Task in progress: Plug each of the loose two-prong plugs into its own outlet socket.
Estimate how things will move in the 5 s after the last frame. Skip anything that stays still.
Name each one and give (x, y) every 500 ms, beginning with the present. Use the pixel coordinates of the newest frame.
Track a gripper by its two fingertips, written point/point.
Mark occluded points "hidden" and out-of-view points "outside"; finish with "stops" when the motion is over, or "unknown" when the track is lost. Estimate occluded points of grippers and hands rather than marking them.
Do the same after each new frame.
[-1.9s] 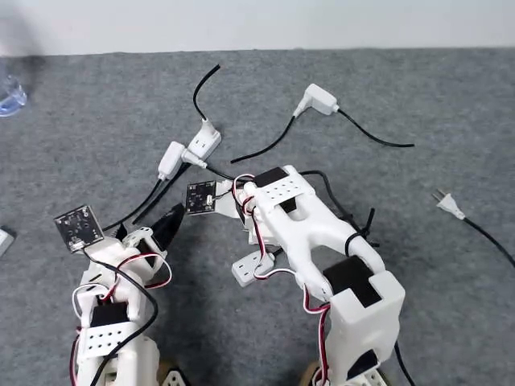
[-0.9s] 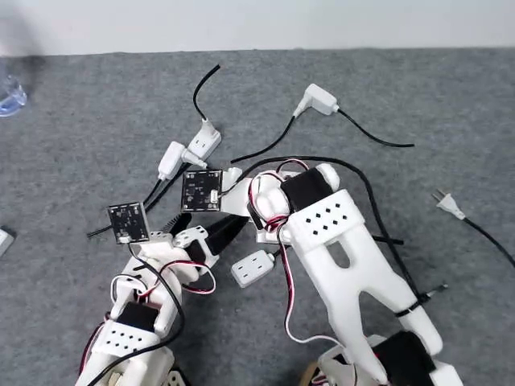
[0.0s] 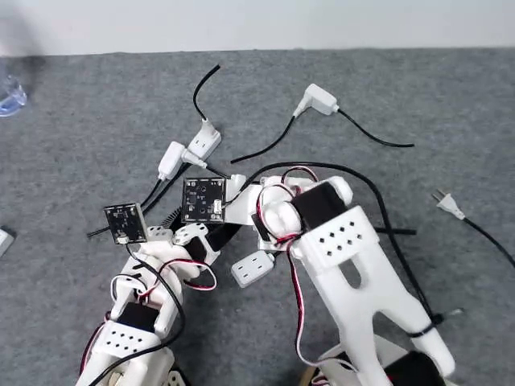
left gripper: (187, 208)/(243, 217) (187, 207)/(242, 216) (187, 207)/(242, 216) (187, 207)/(241, 215) (162, 216)/(218, 211) (138, 225)/(194, 208) (123, 230)/(179, 206) stops
right gripper: (275, 233)/(276, 220) (274, 230)/(274, 217) (269, 220)/(270, 207) (264, 211)/(266, 198) (266, 227)/(265, 215) (268, 243)/(265, 231) (264, 257)/(259, 245) (256, 262)/(249, 250) stops

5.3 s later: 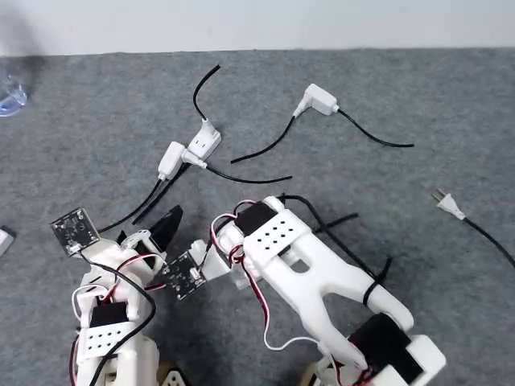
white outlet socket with black cord: (251, 270) (250, 271) (246, 253) (246, 253) (246, 254) (245, 259) stops
left gripper: (123, 230)/(179, 206) (123, 230)/(179, 206) (123, 230)/(179, 206) (123, 230)/(179, 206) (123, 230)/(179, 206) (123, 230)/(179, 206) (123, 230)/(179, 206) (145, 229)/(203, 214) (166, 222)/(225, 217) (178, 218)/(237, 219) (181, 219)/(239, 222)
right gripper: (257, 266)/(251, 255) (257, 267)/(250, 256) (260, 240)/(256, 228) (259, 235)/(256, 222) (258, 235)/(255, 222) (257, 237)/(255, 224) (257, 237)/(255, 224) (258, 232)/(257, 219) (259, 229)/(258, 216) (257, 228)/(257, 216) (252, 231)/(252, 218)

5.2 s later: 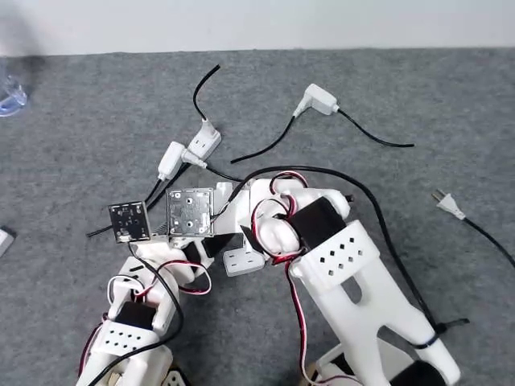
white outlet socket with black cord: (245, 260) (245, 260) (245, 260) (245, 261) (245, 262) (245, 266) (246, 271) (249, 271) (256, 262) (265, 232) hidden
left gripper: (182, 219)/(240, 224) (102, 233)/(158, 207) (90, 236)/(148, 205) stops
right gripper: (249, 232)/(249, 219) (243, 228)/(243, 215) (240, 252)/(237, 239) (240, 257)/(237, 244) (240, 261)/(237, 249) (240, 266)/(237, 253) (241, 269)/(238, 257) (245, 269)/(243, 256) (253, 261)/(251, 248) (263, 232)/(262, 219) (276, 133)/(281, 113)

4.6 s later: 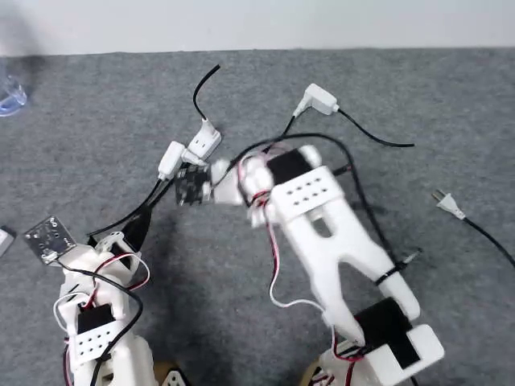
white outlet socket with black cord: (267, 209) hidden (221, 155) stops
left gripper: (90, 236)/(148, 205) (90, 236)/(148, 205) (90, 236)/(148, 205) (89, 237)/(147, 206) (68, 248)/(125, 221) (68, 259)/(123, 239) outside outside outside outside (123, 236)/(125, 247)
right gripper: (266, 208)/(265, 195) (274, 133)/(282, 105) (262, 133)/(286, 65) (258, 184)/(287, 130) (278, 236)/(312, 205) (288, 248)/(322, 220) (286, 249)/(319, 221) (283, 251)/(315, 217) (283, 251)/(315, 217) (285, 250)/(318, 217) (300, 242)/(337, 215)

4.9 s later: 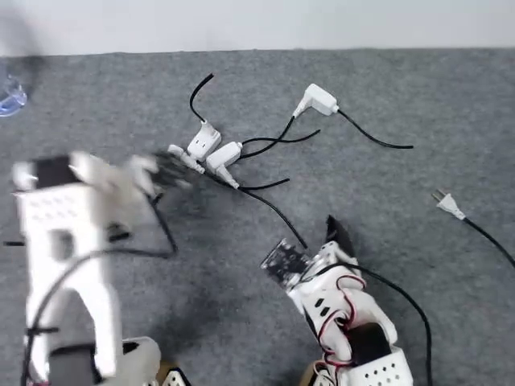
left gripper: (103, 228)/(106, 240) (203, 265)/(201, 276) (187, 259)/(198, 276) (172, 252)/(195, 277) (157, 245)/(192, 277) (137, 235)/(181, 259) (133, 233)/(179, 255) stops
right gripper: (294, 244)/(330, 216) (325, 232)/(365, 214) (351, 225)/(394, 210) (377, 218)/(423, 206) (402, 211)/(452, 203) (468, 186)/(502, 164) (462, 200)/(486, 176) (448, 214)/(464, 193) (448, 213)/(459, 198) (447, 212)/(457, 198) (446, 211)/(454, 198)

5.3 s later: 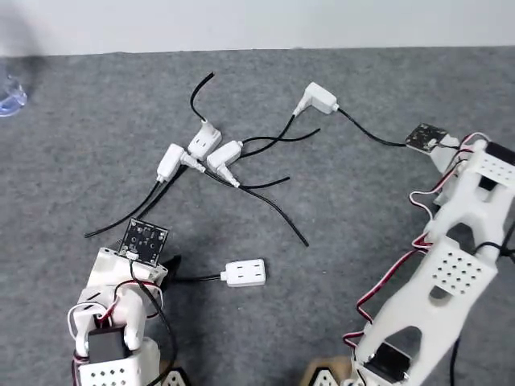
white two-prong plug with black cord: (447, 203) (429, 204) (399, 207) (344, 204) (324, 255) (322, 272) (322, 275) (321, 277) stops
left gripper: (133, 233)/(179, 256) (133, 233)/(179, 256) (133, 233)/(179, 256) (133, 233)/(179, 256) (133, 233)/(179, 256) (133, 233)/(179, 256) (133, 233)/(179, 256) (133, 233)/(179, 256) (133, 233)/(179, 256) (133, 233)/(179, 256) (183, 235)/(231, 265)
right gripper: (445, 210)/(452, 199) (427, 211)/(434, 199) (398, 213)/(403, 201) (344, 211)/(347, 198) (325, 261)/(327, 248) (323, 278)/(325, 265) (323, 281)/(324, 268) (323, 283)/(323, 270) stops

